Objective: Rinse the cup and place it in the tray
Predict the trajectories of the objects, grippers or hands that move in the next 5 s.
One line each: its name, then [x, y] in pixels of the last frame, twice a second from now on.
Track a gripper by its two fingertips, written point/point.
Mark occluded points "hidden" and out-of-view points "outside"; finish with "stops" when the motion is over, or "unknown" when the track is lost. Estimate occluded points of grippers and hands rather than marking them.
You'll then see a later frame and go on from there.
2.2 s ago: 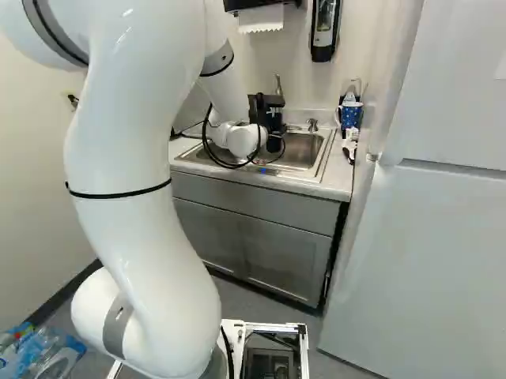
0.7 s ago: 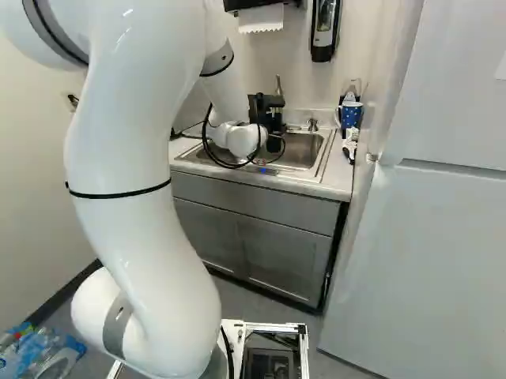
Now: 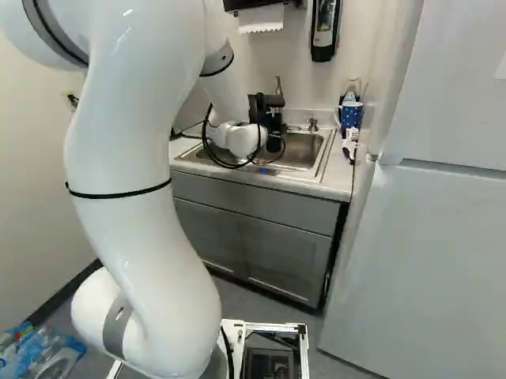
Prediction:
black cup: [273, 134] [273, 134] [273, 134] [273, 134] [273, 134] [273, 134] [271, 134] [269, 134] [265, 134] [254, 133] [244, 128]
black robot gripper: [264, 126]/[283, 128] [264, 126]/[283, 128] [264, 126]/[283, 128] [264, 126]/[283, 128] [264, 126]/[283, 128] [264, 126]/[283, 128] [262, 126]/[281, 128] [260, 126]/[279, 128] [256, 126]/[275, 128] [245, 125]/[264, 127] [235, 120]/[254, 122]

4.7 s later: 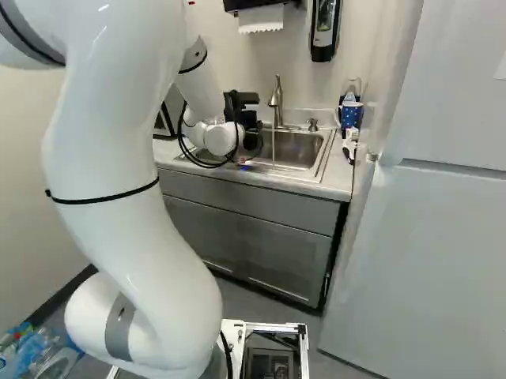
black cup: [249, 132] [240, 126] [231, 120] [224, 114] [220, 111] [218, 111] [217, 110] [216, 110] stops
black robot gripper: [240, 124]/[259, 126] [231, 117]/[250, 118] [222, 111]/[241, 112] [215, 105]/[234, 106] [211, 102]/[230, 103] [210, 102]/[229, 104] [211, 100]/[228, 107] [211, 98]/[227, 109] [213, 98]/[225, 111] [214, 97]/[223, 114] [217, 97]/[221, 115]

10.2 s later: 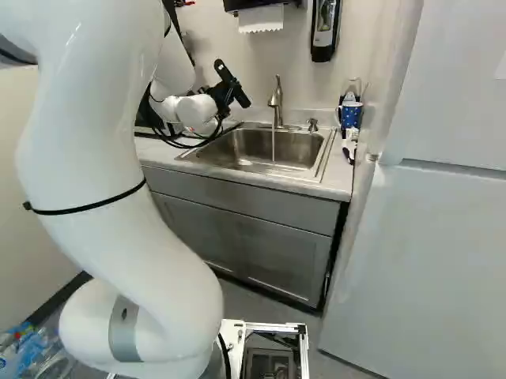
black cup: [214, 109] [215, 110] [217, 111] [218, 111] [220, 111] [220, 111] [214, 109] [209, 109] [205, 110] [205, 117] [205, 118]
black robot gripper: [213, 97]/[225, 112] [211, 99]/[226, 109] [210, 100]/[229, 107] [210, 102]/[229, 104] [210, 103]/[229, 101] [210, 103]/[229, 101] [204, 102]/[223, 101] [199, 102]/[218, 101] [195, 103]/[213, 102] [196, 110]/[214, 110] [196, 111]/[214, 111]

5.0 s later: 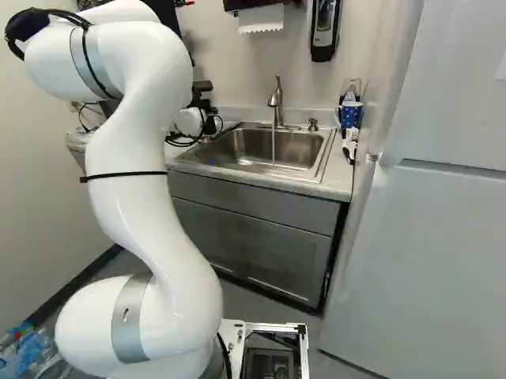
black robot gripper: [196, 111]/[214, 111] [196, 111]/[214, 111] [195, 111]/[215, 111] [191, 111]/[220, 111] [188, 108]/[222, 107] [187, 102]/[220, 101] [186, 97]/[219, 96] [186, 91]/[220, 90] [187, 85]/[221, 83] [188, 78]/[222, 77] [193, 72]/[228, 71]

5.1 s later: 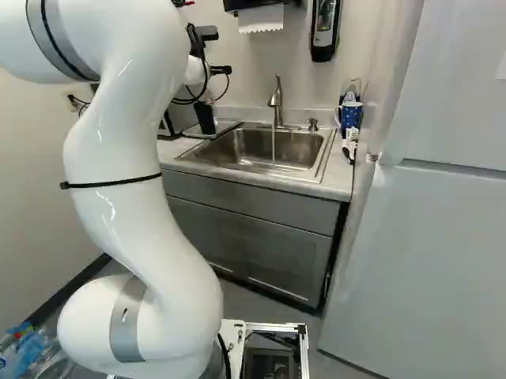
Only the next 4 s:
black robot gripper: [195, 70]/[229, 69] [201, 65]/[236, 64] [209, 59]/[244, 59] [217, 55]/[252, 55] [226, 55]/[260, 56] [237, 57]/[270, 58] [248, 59]/[281, 62] [251, 62]/[282, 65] [250, 64]/[281, 67]

